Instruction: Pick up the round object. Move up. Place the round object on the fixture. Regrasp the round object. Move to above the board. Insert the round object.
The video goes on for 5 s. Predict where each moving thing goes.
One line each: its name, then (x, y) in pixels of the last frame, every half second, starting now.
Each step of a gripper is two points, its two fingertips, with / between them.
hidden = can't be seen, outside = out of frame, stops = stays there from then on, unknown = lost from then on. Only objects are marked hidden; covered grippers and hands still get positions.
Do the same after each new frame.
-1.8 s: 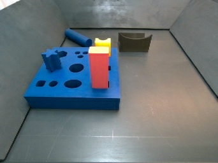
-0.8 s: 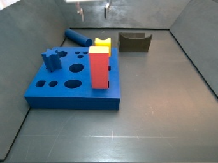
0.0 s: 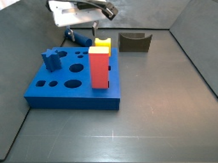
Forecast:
blue cylinder: (78, 38) (78, 38) (80, 38) (81, 37) (81, 33) (80, 28) (80, 20) (79, 10) hidden hidden (95, 4)
gripper: (94, 36)/(76, 40) (93, 42)/(76, 46) (88, 44)/(81, 46) (88, 44)/(81, 46) (89, 43)/(81, 45) (89, 36)/(81, 38) (88, 26)/(80, 28) (87, 17)/(79, 18) (86, 3)/(76, 4) (92, 5)/(82, 7) (102, 10)/(92, 11)

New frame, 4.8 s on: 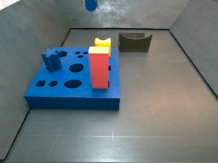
blue cylinder: (91, 3) (100, 6) (110, 5) (120, 4) (129, 4) (133, 7) (136, 11) (135, 21) (134, 31) (134, 34) (134, 34)
gripper: (98, 9)/(88, 9) (108, 12)/(98, 13) (119, 12)/(109, 13) (129, 8)/(118, 8) (137, 7)/(126, 8) (145, 7)/(133, 7) (146, 7)/(135, 6) (143, 23)/(133, 23) (146, 35)/(127, 34) (151, 22)/(128, 21) (155, 5)/(130, 4)

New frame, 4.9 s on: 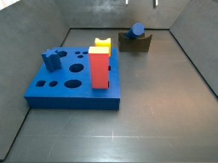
gripper: (155, 6)/(130, 5) outside outside outside outside outside outside outside (154, 3)/(130, 1) (150, 22)/(128, 21) (144, 34)/(131, 34)

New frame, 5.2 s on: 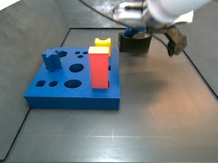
blue cylinder: (136, 28) (136, 10) hidden hidden hidden hidden (103, 1) (100, 3) (92, 7) (82, 17) (77, 30)
gripper: (142, 30)/(133, 30) (142, 11)/(133, 10) outside outside outside outside outside outside outside outside (88, 20)/(72, 19)

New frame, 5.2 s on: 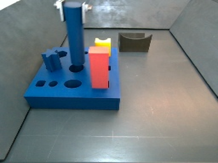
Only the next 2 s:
blue cylinder: (75, 35) (71, 42) (71, 42) (75, 45) (78, 47)
blue board with holes: (77, 77) (77, 77) (77, 77) (79, 78) (81, 78)
red rectangular block: (99, 67) (99, 67) (99, 67) (103, 68) (105, 68)
gripper: (83, 23)/(68, 22) (78, 30)/(63, 29) (79, 30)/(63, 29) (80, 31)/(65, 30) (87, 42)/(73, 41)

